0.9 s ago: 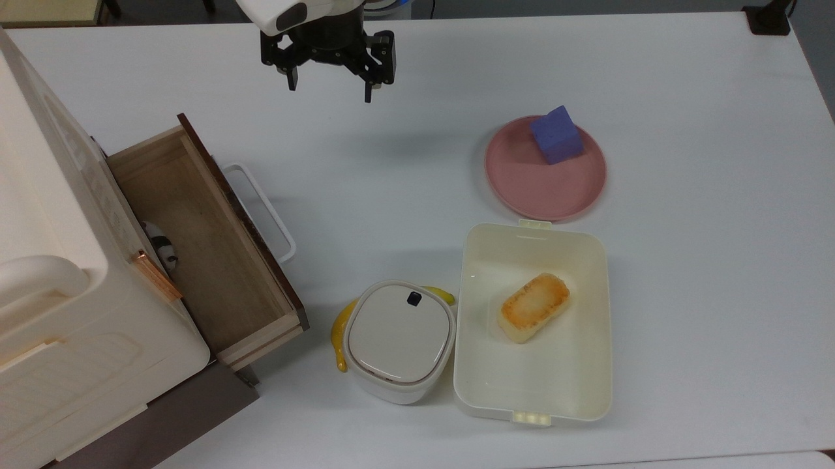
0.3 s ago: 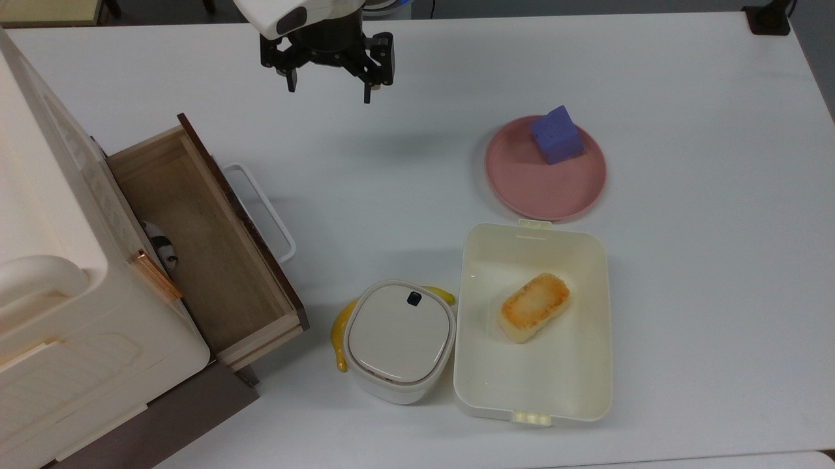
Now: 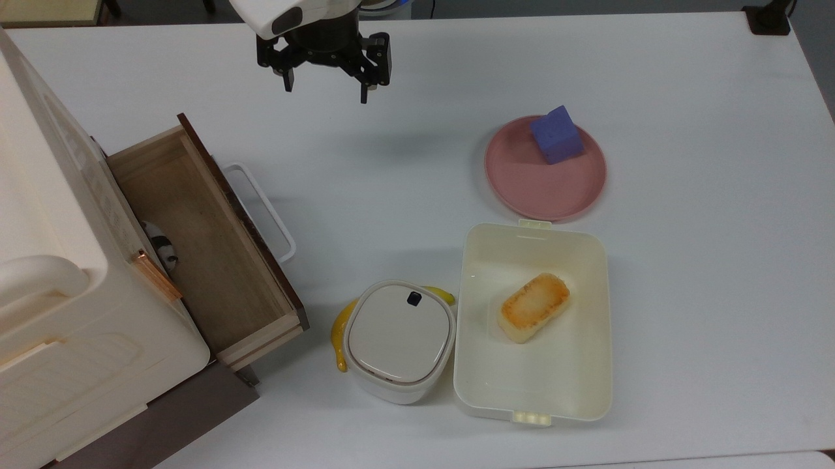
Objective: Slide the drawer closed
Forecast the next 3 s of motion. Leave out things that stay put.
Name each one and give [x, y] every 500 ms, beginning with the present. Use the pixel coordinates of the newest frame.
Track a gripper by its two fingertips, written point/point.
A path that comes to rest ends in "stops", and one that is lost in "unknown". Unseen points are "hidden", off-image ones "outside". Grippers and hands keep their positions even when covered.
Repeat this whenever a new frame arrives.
wooden drawer with white handle: [193, 248] [193, 248] [193, 248] [182, 253] [154, 267] [126, 281] [119, 284]
gripper: [293, 86]/[361, 96] [304, 90]/[360, 98] [322, 121]/[338, 131] [303, 185]/[314, 198] [238, 218]/[247, 232] [193, 219]/[200, 233] [251, 157]/[293, 177]

